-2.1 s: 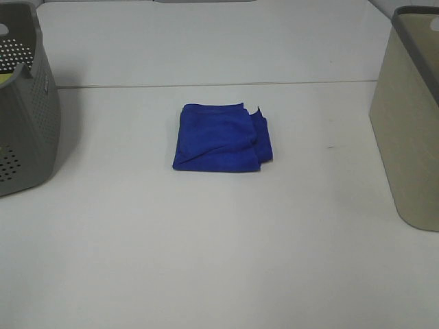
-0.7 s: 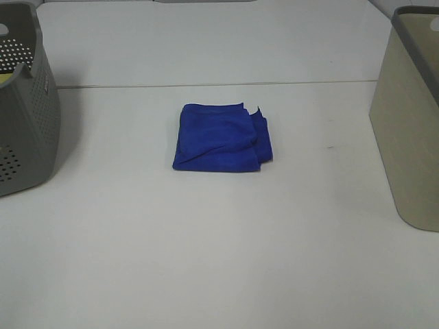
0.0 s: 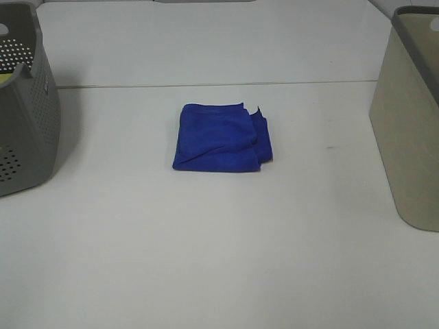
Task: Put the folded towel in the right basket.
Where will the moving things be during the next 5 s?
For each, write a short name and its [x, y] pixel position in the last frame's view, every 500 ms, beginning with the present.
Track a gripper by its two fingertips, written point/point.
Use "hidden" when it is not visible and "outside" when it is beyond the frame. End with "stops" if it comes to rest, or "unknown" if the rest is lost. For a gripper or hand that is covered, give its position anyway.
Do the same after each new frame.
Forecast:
folded blue towel: [222, 138] [222, 138] [222, 138] [222, 138] [222, 138] [222, 138] [222, 138] [214, 140] [199, 142] [184, 144] [186, 138]
black robot gripper: outside outside outside outside outside outside outside [239, 102]/[274, 120] [223, 119]/[246, 130] [207, 135]/[218, 140] [203, 127]/[207, 128]

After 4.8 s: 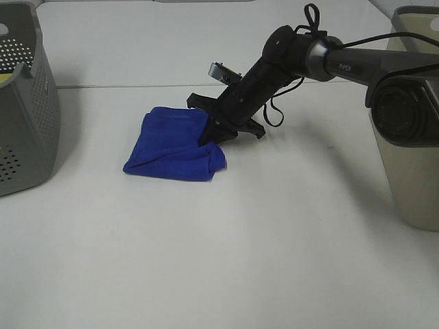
folded blue towel: [176, 145] [209, 120] [346, 4] hidden hidden hidden hidden hidden hidden hidden hidden
black robot gripper: [200, 143]/[204, 145] [206, 106]/[211, 107] outside outside outside [419, 38]/[438, 52] outside outside outside outside outside

